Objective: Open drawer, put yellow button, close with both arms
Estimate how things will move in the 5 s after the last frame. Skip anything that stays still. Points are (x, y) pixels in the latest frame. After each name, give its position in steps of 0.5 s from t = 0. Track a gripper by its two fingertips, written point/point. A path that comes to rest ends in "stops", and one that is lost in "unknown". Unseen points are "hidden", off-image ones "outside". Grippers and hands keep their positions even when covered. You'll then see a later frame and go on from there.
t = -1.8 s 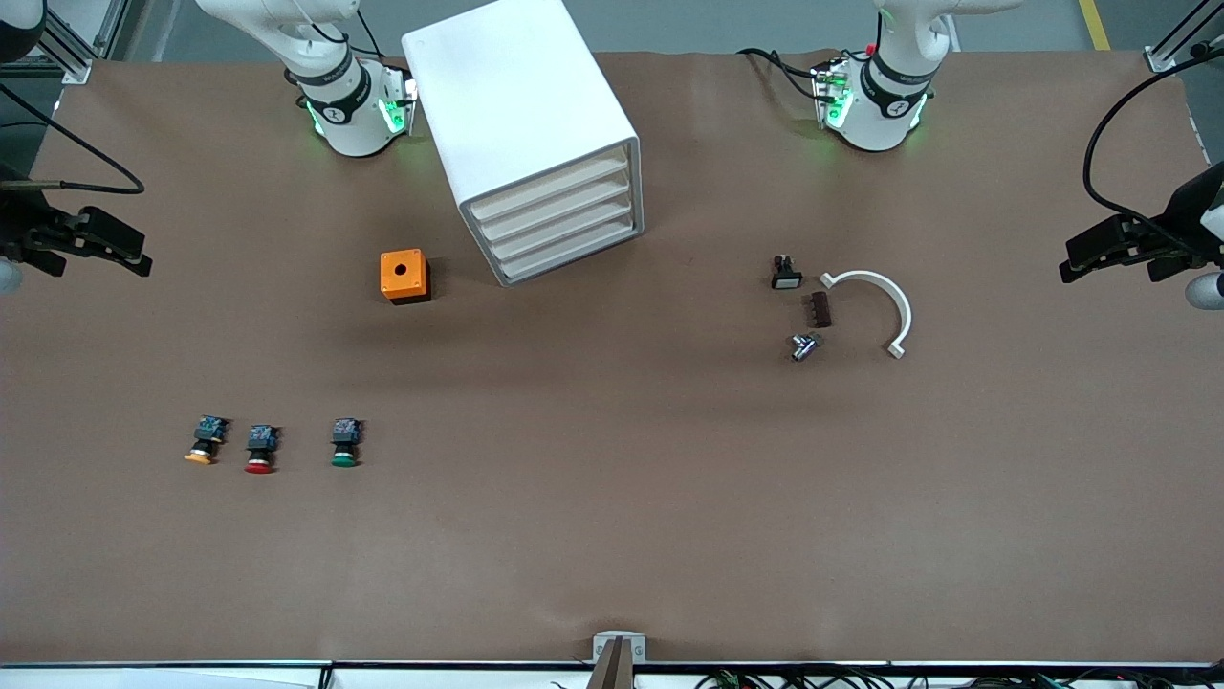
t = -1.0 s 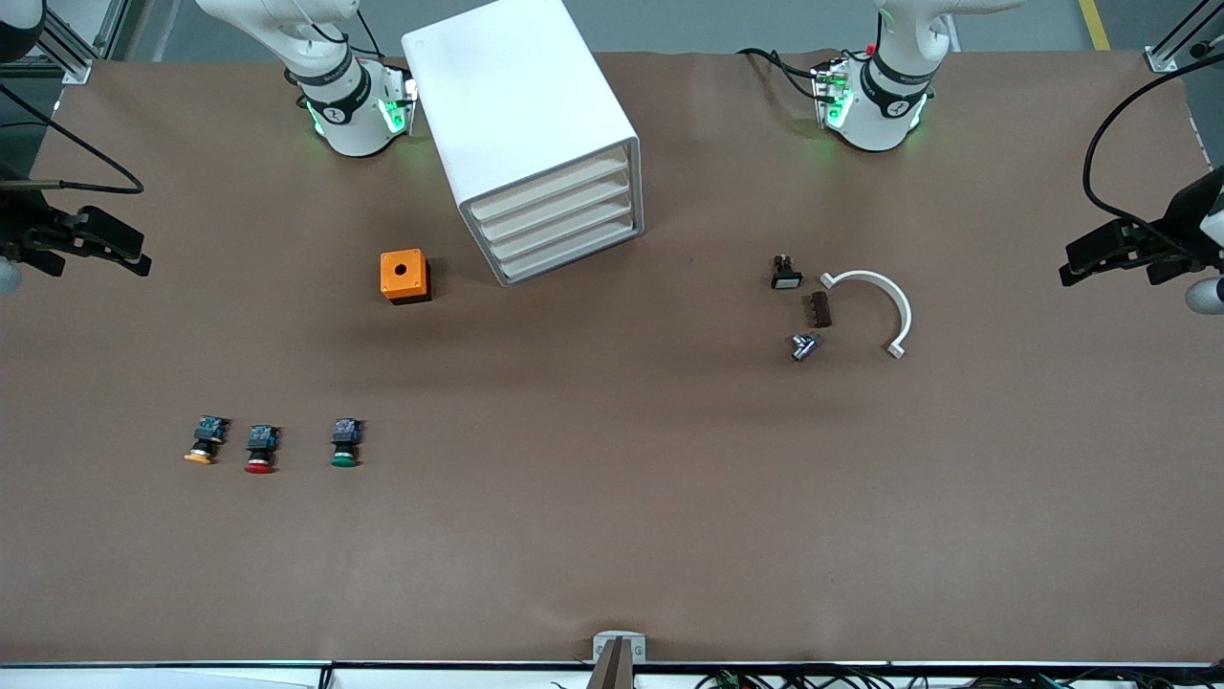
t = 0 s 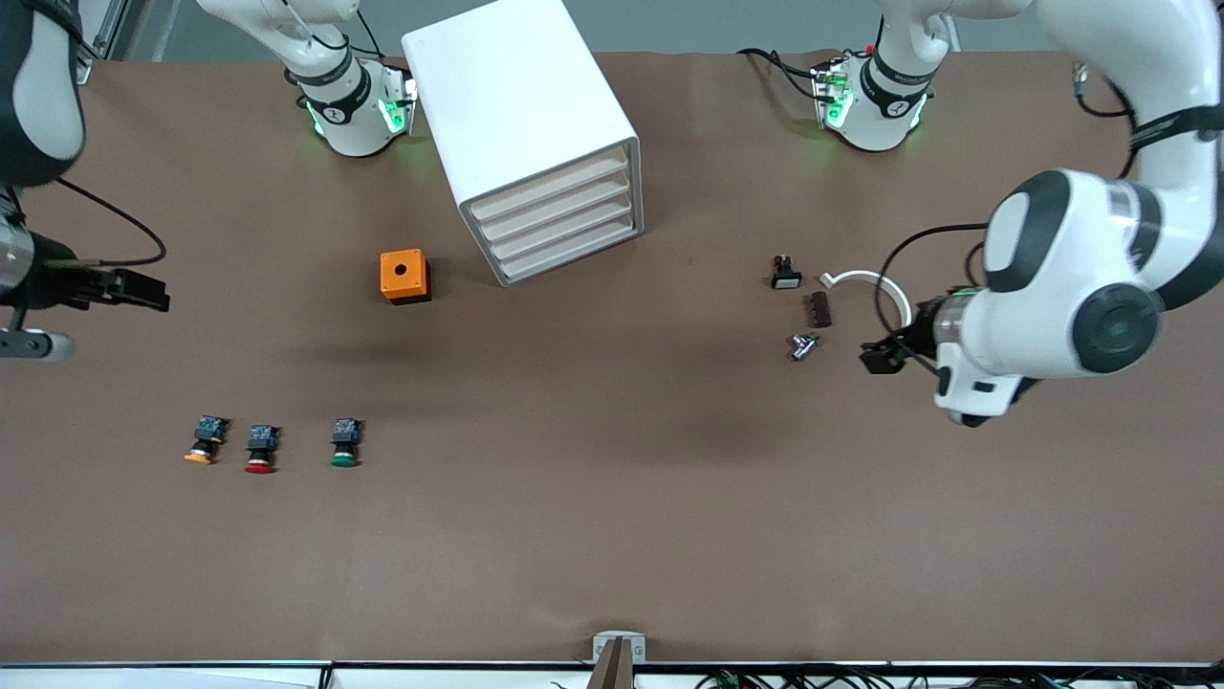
yellow push button: (207, 440) (207, 440) (207, 440) (207, 440) (207, 440) (207, 440) (207, 438) (202, 432) (194, 410) (223, 375) (254, 342)
white drawer: (526, 124) (526, 124) (526, 124) (526, 124) (526, 124) (526, 124) (526, 124) (526, 124) (530, 133) (546, 166) (560, 197)
robot's left gripper: (866, 349)/(916, 310) (822, 321)/(838, 262) (742, 290)/(753, 241) (665, 252)/(676, 207) (627, 249)/(629, 221) (597, 225)/(598, 199) (581, 194)/(581, 169) (574, 173)/(574, 161) (574, 167)/(573, 161) (585, 188)/(585, 182) (615, 236)/(615, 230)
robot's right gripper: (91, 303)/(164, 305) (109, 368)/(172, 374) (144, 399)/(198, 405) (180, 424)/(230, 428) (192, 436)/(238, 441) (197, 437)/(221, 441) (203, 433)/(224, 436) (200, 430)/(222, 433) (175, 403)/(199, 406) (200, 368)/(225, 376) (255, 331)/(278, 345)

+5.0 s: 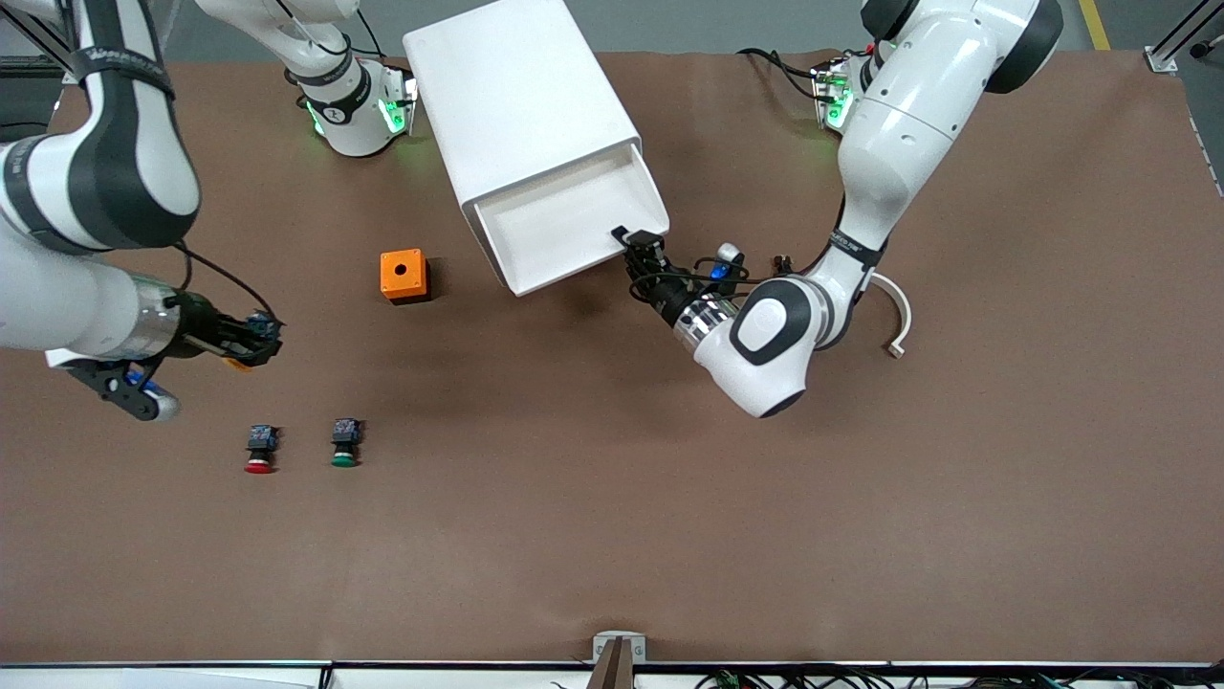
yellow push button: (251, 343) (358, 321) (463, 300) (521, 282) (567, 267) stops
robot's left gripper: (614, 235)/(614, 228) (628, 263)/(628, 245) (632, 302)/(642, 255) (663, 320)/(695, 267) (702, 352)/(743, 310) (740, 395)/(784, 358) (738, 399)/(784, 365) (694, 387)/(748, 361) (638, 353)/(693, 329) (599, 320)/(652, 298) (574, 294)/(627, 271)
robot's right gripper: (252, 332)/(275, 346) (363, 307)/(384, 326) (467, 287)/(483, 308) (551, 263)/(564, 285) (570, 258)/(581, 280) (567, 243)/(586, 283) (502, 273)/(528, 323) (340, 318)/(382, 358) (182, 341)/(237, 358) (83, 344)/(153, 342) (48, 323)/(125, 321)

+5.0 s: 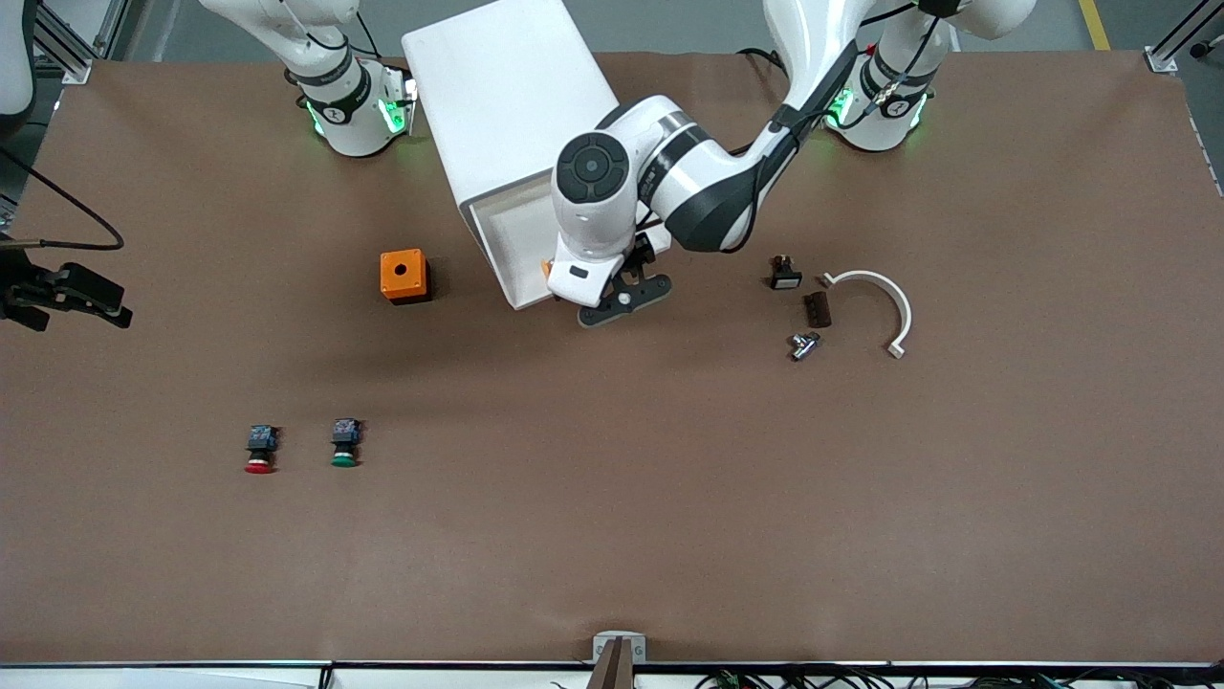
yellow push button: (566, 260) (555, 236) (544, 211) (534, 188) stops
white drawer: (564, 209) (551, 180) (538, 152) (526, 124) stops
robot's left gripper: (575, 294)/(628, 272) (551, 259)/(601, 236) (538, 234)/(586, 210) (534, 221)/(580, 195) (533, 220)/(579, 193) (575, 283)/(623, 252) (742, 323)/(799, 293) (910, 281)/(976, 268) (962, 260)/(1032, 253) (1022, 261)/(1095, 258) (1037, 258)/(1113, 255)
robot's right gripper: (49, 324)/(126, 321) (13, 316)/(96, 313) outside/(83, 305) (12, 297)/(96, 294) (41, 296)/(120, 291) stops

